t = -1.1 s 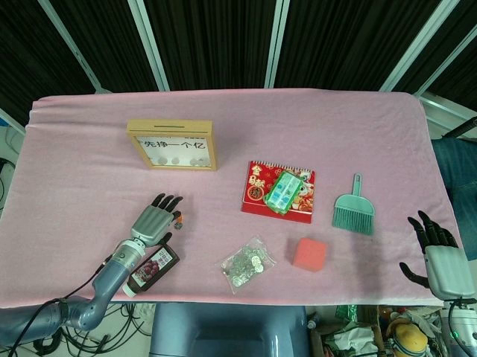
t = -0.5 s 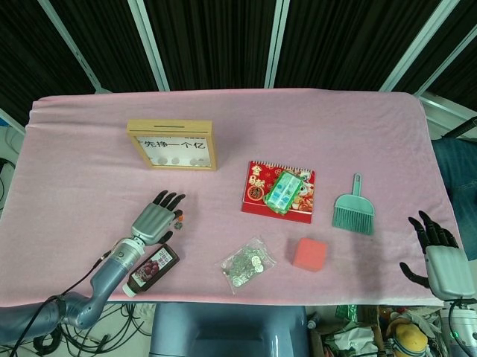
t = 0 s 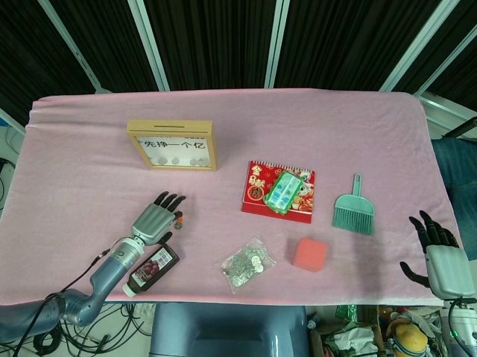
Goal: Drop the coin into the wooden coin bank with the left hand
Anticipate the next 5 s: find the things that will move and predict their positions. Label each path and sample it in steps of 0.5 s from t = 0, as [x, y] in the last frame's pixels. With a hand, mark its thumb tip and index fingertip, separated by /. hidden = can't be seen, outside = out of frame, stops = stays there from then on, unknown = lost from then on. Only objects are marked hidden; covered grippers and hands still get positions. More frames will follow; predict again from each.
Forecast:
left robot hand: [171, 233]/[180, 220] [171, 232]/[180, 220] [172, 232]/[181, 220] [172, 232]/[181, 221] [174, 230]/[181, 222] [175, 229]/[181, 222] [176, 228]/[181, 222] [176, 227]/[182, 222] [176, 226]/[184, 217] [176, 224]/[186, 212] [177, 224]/[182, 219]

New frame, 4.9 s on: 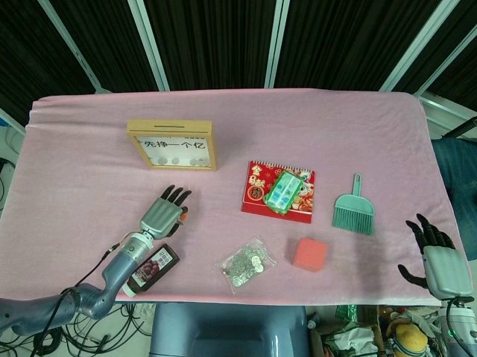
small silver coin: [180, 222] [180, 222] [177, 222] [176, 218] [166, 193] [162, 156] [167, 132] [171, 123] [174, 125] hidden [171, 161]
left robot hand: [177, 224]/[183, 219] [177, 224]/[181, 219] [177, 223]/[180, 219] [174, 218]/[178, 216] [164, 192]/[168, 190] [159, 155]/[162, 152] [164, 131]/[167, 127] [169, 123]/[172, 118] [172, 124]/[175, 120] [172, 129]/[181, 107] [173, 125]/[186, 90]

